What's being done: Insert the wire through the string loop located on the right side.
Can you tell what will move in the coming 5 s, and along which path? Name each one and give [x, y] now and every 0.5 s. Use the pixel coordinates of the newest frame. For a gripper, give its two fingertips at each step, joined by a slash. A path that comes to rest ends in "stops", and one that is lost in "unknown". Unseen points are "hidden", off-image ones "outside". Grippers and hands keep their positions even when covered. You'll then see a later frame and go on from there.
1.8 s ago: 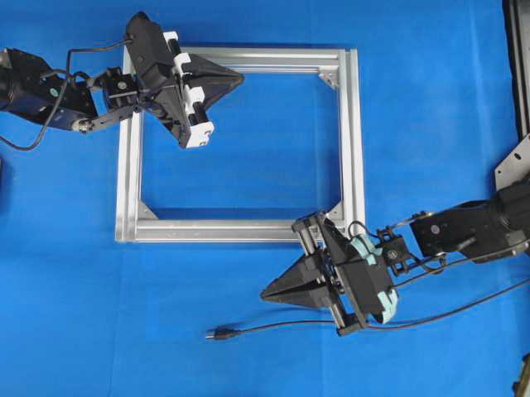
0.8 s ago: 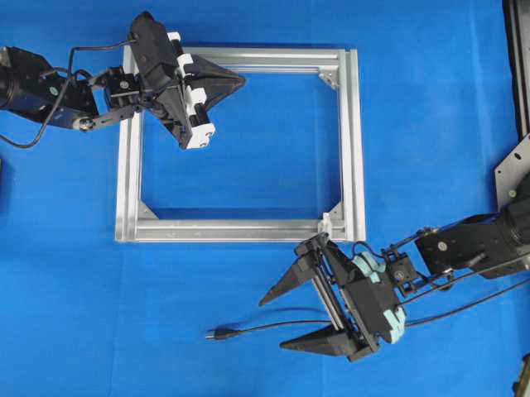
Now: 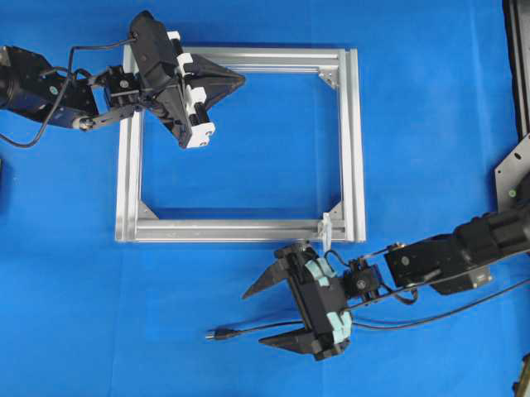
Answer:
black wire with plug: [364, 326] [364, 326] [362, 315] [364, 313] [366, 312] [366, 312] [366, 312] [368, 312] [391, 296] [420, 276] [438, 263]
robot's right gripper: [259, 347]/[244, 297] [255, 345]/[243, 306] [249, 326]/[249, 324] [253, 327]/[253, 325] [260, 327]/[259, 325] [260, 326]/[259, 325] [260, 327]/[259, 325] [260, 326]/[259, 325] [309, 327]/[308, 325] [384, 290]/[383, 288] [409, 277]/[408, 275]

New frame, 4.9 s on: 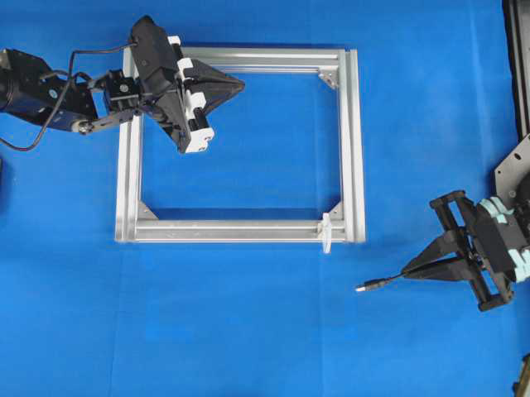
black wire with plug: [438, 265] [436, 246] [433, 228] [432, 222] [432, 222] [432, 222] [431, 223] [428, 223] [412, 233] [399, 239] [397, 239]
robot's left gripper: [242, 87]/[243, 91] [242, 87]/[243, 91] [242, 87]/[243, 91] [242, 87]/[243, 91] [242, 87]/[243, 91] [242, 88]/[243, 91] [242, 88]/[243, 91] [242, 88]/[243, 91] [242, 88]/[243, 91] [242, 90]/[243, 93] [243, 105]/[244, 108]
robot's right gripper: [408, 277]/[408, 275] [398, 245]/[398, 243] [393, 227]/[393, 225] [393, 227]/[393, 225] [393, 227]/[393, 225] [393, 227]/[393, 225] [393, 227]/[393, 225] [391, 227]/[390, 225] [347, 236]/[347, 234] [325, 238]/[325, 237] [324, 238]/[324, 236]

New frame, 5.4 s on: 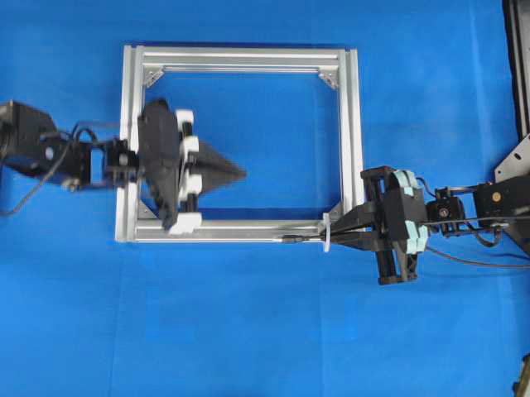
robot's left gripper: [241, 173]/[242, 177] [229, 241]/[229, 245] [265, 242]/[264, 246] [305, 238]/[305, 243] [306, 217]/[303, 270] [301, 217]/[299, 271] [303, 215]/[302, 268] [305, 216]/[304, 269] [305, 222]/[304, 263] [305, 239]/[304, 247] [305, 238]/[304, 247]

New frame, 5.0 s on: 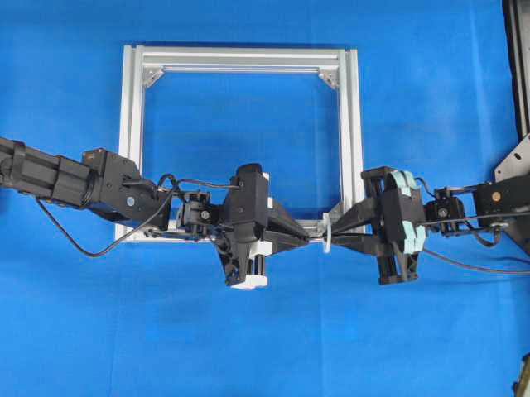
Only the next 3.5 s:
black wire with plug: [397, 241] [397, 241] [377, 243] [338, 247] [329, 244] [327, 239] stops
robot's left gripper: [305, 239]/[304, 247] [305, 238]/[304, 247] [272, 231]/[272, 240] [177, 216]/[176, 225] [113, 212]/[111, 221] [111, 211]/[107, 228] [110, 197]/[100, 245] [112, 194]/[100, 244]
robot's right gripper: [326, 243]/[325, 232] [330, 264]/[324, 214] [330, 264]/[325, 215] [331, 265]/[326, 216] [332, 265]/[326, 216] [334, 265]/[328, 215] [335, 263]/[329, 212] [348, 258]/[340, 204]

